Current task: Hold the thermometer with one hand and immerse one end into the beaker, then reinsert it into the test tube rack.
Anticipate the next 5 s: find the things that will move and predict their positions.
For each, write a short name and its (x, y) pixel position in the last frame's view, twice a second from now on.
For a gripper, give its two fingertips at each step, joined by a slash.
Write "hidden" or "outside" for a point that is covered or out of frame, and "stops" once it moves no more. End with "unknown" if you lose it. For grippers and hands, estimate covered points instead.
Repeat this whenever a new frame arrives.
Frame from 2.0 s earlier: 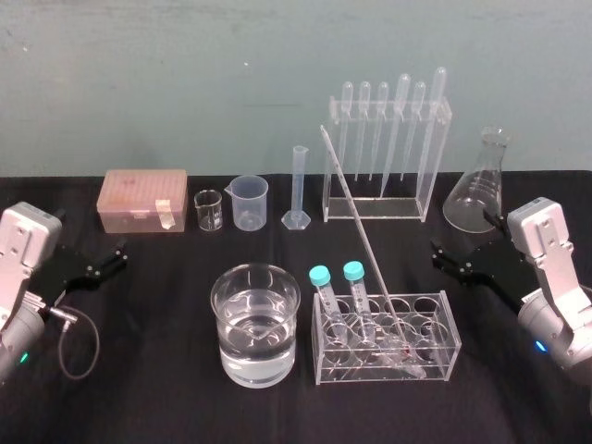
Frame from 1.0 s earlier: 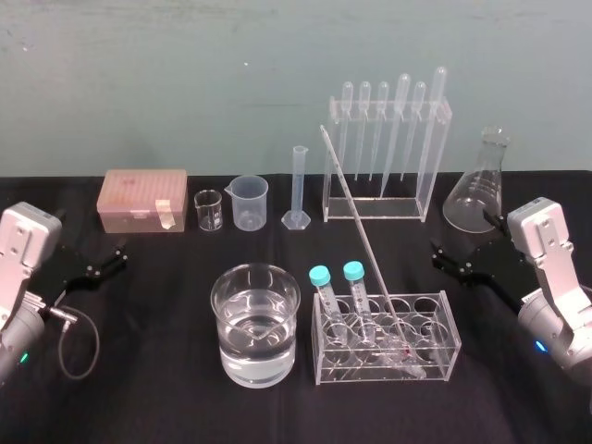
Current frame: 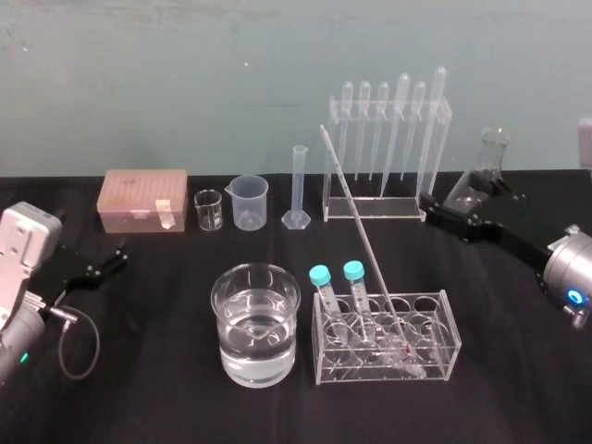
glass thermometer: (365, 241) (365, 241) (365, 241) (365, 241) (365, 241) (364, 241) (363, 235) (388, 207) (366, 137) (343, 67) (219, 140)
robot's right gripper: (412, 194)/(458, 176) (344, 191)/(381, 165) (305, 208)/(342, 179) (303, 207)/(340, 177) (310, 200)/(332, 182) (322, 194)/(327, 190) (325, 185)/(328, 183) (365, 160)/(368, 157) (387, 99)/(390, 97) outside (171, 88)/(173, 84)

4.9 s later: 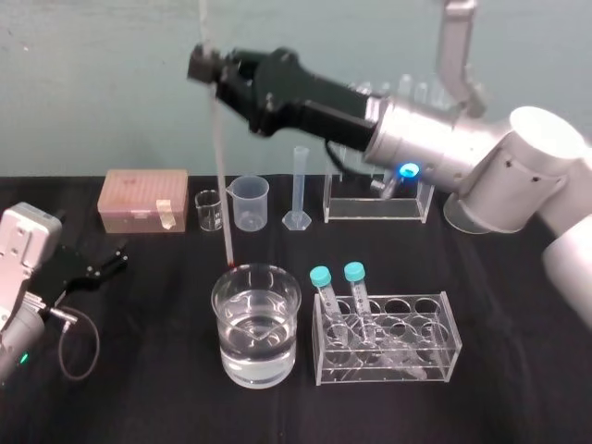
glass thermometer: (216, 123) (228, 206) (246, 233) (247, 233) (247, 233) (247, 236) (245, 240) (244, 242) stops
robot's right gripper: (176, 68)/(178, 65) (191, 163)/(193, 159) (211, 188)/(213, 184) (210, 189)/(212, 186) (213, 188)/(214, 185) (211, 192)/(213, 188) (210, 196)/(212, 193) (209, 200)/(211, 196) stops

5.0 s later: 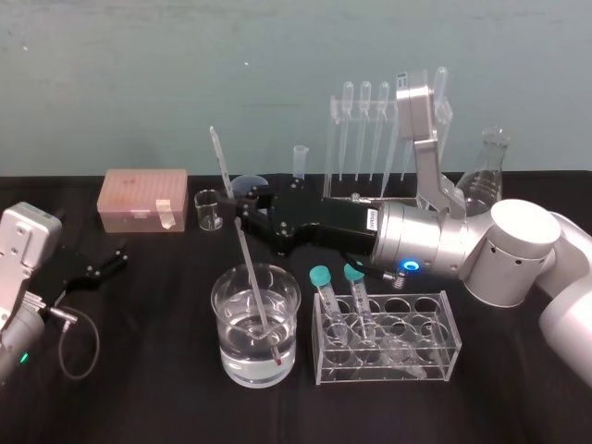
glass thermometer: (244, 245) (244, 246) (244, 247) (244, 248) (243, 248) (243, 248) (244, 248) (243, 226) (251, 136) (299, 101) (368, 134)
robot's right gripper: (209, 203)/(210, 200) (208, 204)/(209, 200) (208, 205)/(209, 202) (209, 206)/(210, 203) (208, 206)/(210, 203) (208, 207)/(210, 203) (208, 205)/(210, 202) (210, 199)/(211, 196) (209, 85)/(211, 81) outside (407, 39)/(410, 36)

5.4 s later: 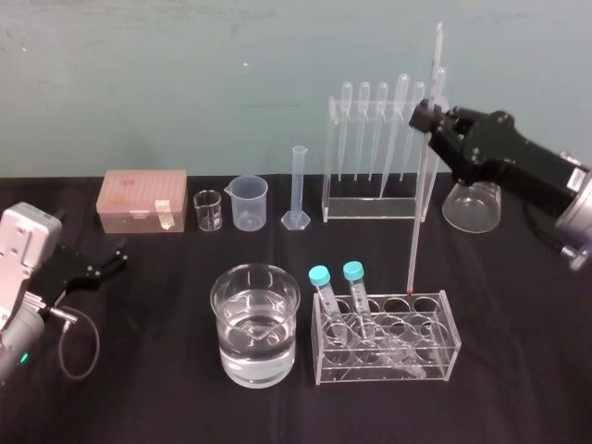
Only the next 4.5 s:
glass thermometer: (424, 161) (409, 182) (394, 204) (389, 219) (385, 233) (386, 235) (371, 239) stops
robot's right gripper: (405, 112)/(407, 110) (383, 139)/(386, 136) (370, 160)/(373, 158) (363, 179)/(365, 177) (357, 191)/(360, 189) (358, 191)/(361, 188) (348, 195)/(364, 179) (359, 185)/(393, 159) (437, 229)/(486, 211) (437, 242)/(486, 223)

